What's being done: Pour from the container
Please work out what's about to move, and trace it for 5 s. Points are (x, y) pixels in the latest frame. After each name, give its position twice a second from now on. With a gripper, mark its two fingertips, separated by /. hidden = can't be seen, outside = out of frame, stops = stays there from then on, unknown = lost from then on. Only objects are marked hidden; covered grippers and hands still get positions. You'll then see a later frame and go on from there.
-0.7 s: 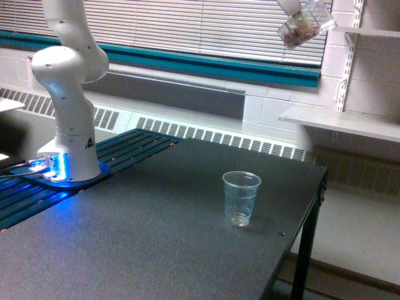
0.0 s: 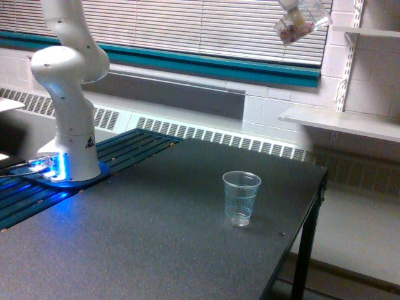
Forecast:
clear cup for pouring beads: (302, 19) (285, 42) (266, 65) (244, 91) (229, 110) (219, 122) (214, 132) (208, 141) (204, 149) (205, 151) (207, 153)
gripper: (301, 25)/(300, 25) (285, 46)/(285, 46) (263, 72)/(264, 71) (241, 100)/(242, 99) (225, 117)/(226, 117) (215, 130)/(216, 129) (204, 144)/(206, 143) (201, 151)/(202, 150) (202, 153)/(203, 152) (203, 155)/(204, 155) (205, 156)/(206, 155)

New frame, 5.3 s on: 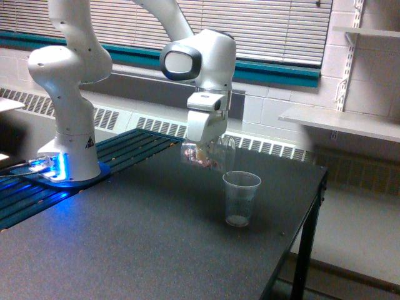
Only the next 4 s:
clear cup for pouring beads: (209, 153) (210, 153) (211, 153) (210, 153) (210, 154) (211, 154) (213, 153) (216, 153) (217, 152)

